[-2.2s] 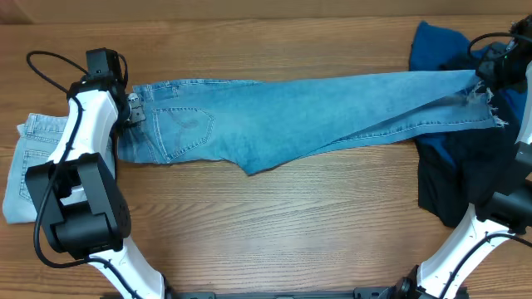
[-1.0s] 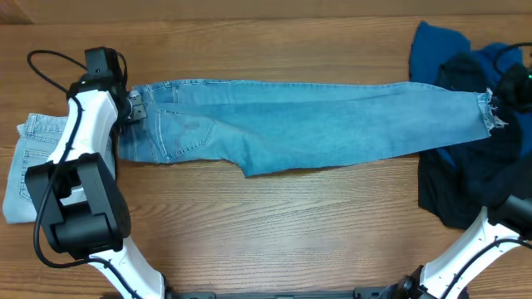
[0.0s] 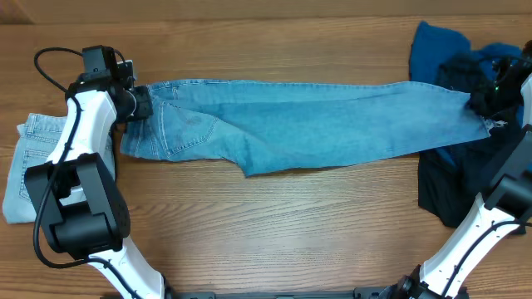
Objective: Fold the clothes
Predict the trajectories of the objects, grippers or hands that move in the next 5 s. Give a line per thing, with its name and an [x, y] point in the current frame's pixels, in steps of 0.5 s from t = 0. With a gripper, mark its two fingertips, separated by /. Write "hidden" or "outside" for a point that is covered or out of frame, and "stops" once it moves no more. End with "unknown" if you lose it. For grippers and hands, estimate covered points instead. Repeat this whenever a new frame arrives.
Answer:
robot's left gripper: [139, 110]/[146, 108] [139, 110]/[146, 109] [139, 111]/[149, 108] [142, 94]/[154, 91] [128, 92]/[145, 88] [140, 93]/[148, 92] [120, 75]/[130, 71] [144, 114]/[157, 109] [144, 119]/[159, 113] stops
robot's right gripper: [467, 107]/[477, 112] [466, 111]/[476, 116] [485, 95]/[486, 95] [501, 97]/[502, 97] [502, 97]/[502, 97] [502, 97]/[502, 97] [501, 95]/[501, 95] [491, 95]/[511, 107] [495, 102]/[514, 116] [486, 113]/[490, 116] [504, 91]/[507, 94]

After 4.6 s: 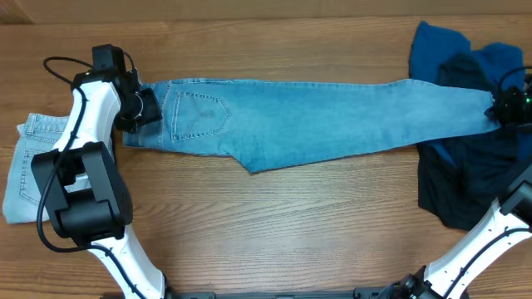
robot's right gripper: [486, 113]/[490, 116] [504, 91]/[507, 95] [487, 124]/[492, 128] [488, 125]/[501, 137] [482, 113]/[493, 125] [487, 114]/[494, 121] [492, 105]/[502, 116] [478, 105]/[492, 117] [483, 110]/[499, 123] [484, 111]/[488, 115] [490, 106]/[490, 107]

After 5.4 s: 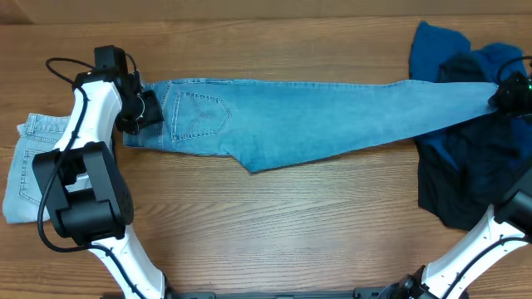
blue jeans with frayed hems: [298, 118] [298, 118] [299, 118] [292, 119] [270, 121] [254, 121] stops
robot's left gripper: [147, 124]/[162, 118] [147, 125]/[162, 119] [147, 125]/[162, 119] [147, 125]/[162, 119] [147, 125]/[162, 119] [147, 125]/[162, 119] [147, 125]/[162, 119] [136, 119]/[158, 110] [135, 130]/[158, 121] [146, 130]/[154, 126] [137, 131]/[154, 122]
robot's right gripper: [492, 100]/[493, 102] [496, 98]/[498, 100] [499, 97]/[503, 100] [499, 82]/[499, 82] [334, 83]/[334, 83] [264, 127]/[264, 127] [232, 118]/[247, 111] [314, 114]/[333, 111] [316, 115]/[335, 111] stops

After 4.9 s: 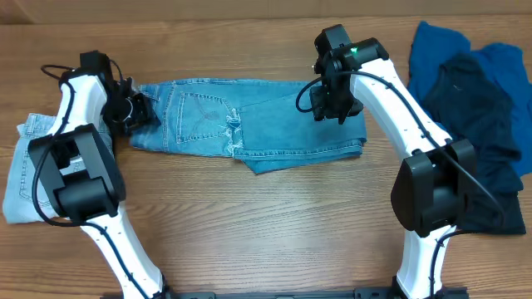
blue jeans with frayed hems: [254, 122] [243, 122] [225, 118] [192, 109] [203, 101] [238, 98] [240, 104] [241, 110] [235, 137] [232, 136] [228, 136]
robot's left gripper: [142, 131]/[159, 123] [124, 130]/[142, 119] [134, 121]/[135, 121] [65, 92]/[66, 92] [161, 52]/[161, 52] [246, 69]/[247, 69] [257, 77]/[267, 79] [225, 90]/[229, 91] [235, 160]/[236, 160] [202, 86]/[207, 86] [179, 88]/[186, 87]
robot's right gripper: [318, 118]/[336, 115] [318, 118]/[336, 114] [319, 117]/[335, 115] [336, 112]/[352, 113] [335, 110]/[352, 111] [351, 110]/[367, 112] [352, 111]/[368, 113] [351, 113]/[368, 114] [351, 114]/[368, 115] [317, 138]/[327, 136] [252, 164]/[265, 156]

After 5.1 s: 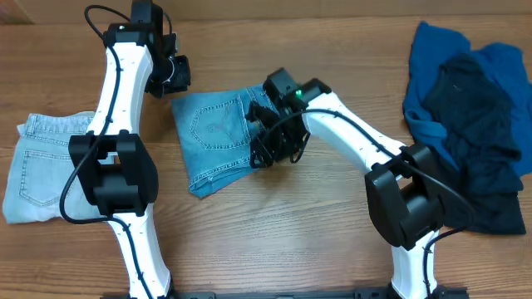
blue jeans with frayed hems: [228, 135] [226, 130] [234, 135] [241, 139] [246, 141] [246, 141] [246, 141] [246, 141] [238, 139] [217, 137] [151, 134]
robot's left gripper: [179, 88]/[187, 87] [181, 107]/[194, 104] [203, 146]/[215, 144] [223, 169]/[231, 167] [177, 120]/[196, 116] [187, 133]/[207, 131] [202, 140]/[220, 138] [208, 140]/[226, 137] [217, 137]/[231, 135] [232, 143]/[233, 143] [120, 117]/[122, 117]
robot's right gripper: [253, 168]/[266, 160] [269, 144]/[287, 141] [276, 135]/[308, 133] [287, 132]/[322, 132] [286, 140]/[320, 137] [278, 137]/[311, 134] [279, 149]/[312, 146] [282, 150]/[315, 147] [285, 150]/[318, 147] [291, 153]/[323, 149] [317, 102]/[360, 99]

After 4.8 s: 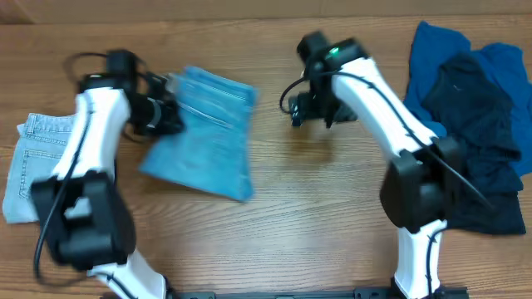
blue jeans with frayed hems: [205, 135] [92, 131] [62, 125] [65, 135] [66, 139] stops
robot's left gripper: [182, 129]/[184, 129] [79, 122]/[82, 122] [41, 123]/[45, 123] [38, 128]/[42, 127] [4, 137]/[48, 121] [57, 131]/[96, 113] [170, 122]/[206, 120] [174, 97]/[214, 96] [144, 98]/[194, 106] [155, 168]/[199, 171] [166, 181]/[207, 180]
robot's right gripper: [299, 126]/[337, 121] [323, 104]/[367, 100] [323, 104]/[367, 100] [323, 103]/[367, 100] [322, 102]/[366, 99] [321, 100]/[365, 97] [318, 78]/[361, 79] [372, 76]/[414, 88] [384, 112]/[427, 124] [388, 159]/[431, 169] [379, 160]/[421, 171]

